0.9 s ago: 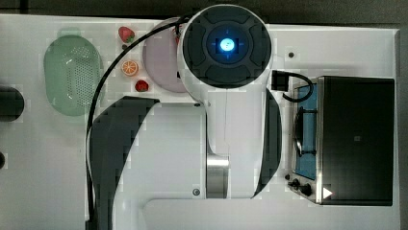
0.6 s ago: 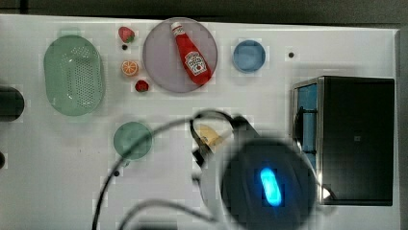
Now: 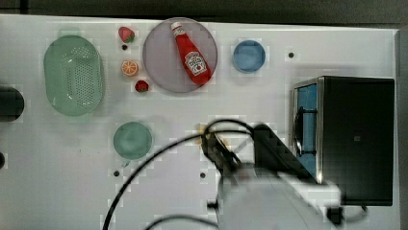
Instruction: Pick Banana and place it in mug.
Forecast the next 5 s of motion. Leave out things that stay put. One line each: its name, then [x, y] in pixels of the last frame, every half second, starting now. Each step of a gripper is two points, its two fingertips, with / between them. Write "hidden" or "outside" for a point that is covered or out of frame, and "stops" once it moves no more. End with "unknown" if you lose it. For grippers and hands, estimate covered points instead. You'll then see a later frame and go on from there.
yellow peeled banana: [211, 138] hidden hidden hidden hidden hidden hidden [136, 175] hidden hidden hidden
gripper: [250, 184]/[218, 147] [225, 162]/[198, 145] [228, 139]/[200, 133] [230, 143]/[205, 139] [219, 143]/[204, 142] [224, 136]/[213, 135] [225, 133]/[208, 132] [173, 149]/[157, 146] [114, 177]/[100, 173] [121, 147]/[109, 142] [142, 152]/[123, 140]

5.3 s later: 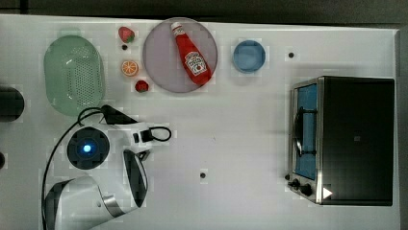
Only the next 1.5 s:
gripper: [138, 150]/[112, 135] [157, 146]/[130, 126] [215, 129]/[187, 92] [242, 145]/[214, 105]

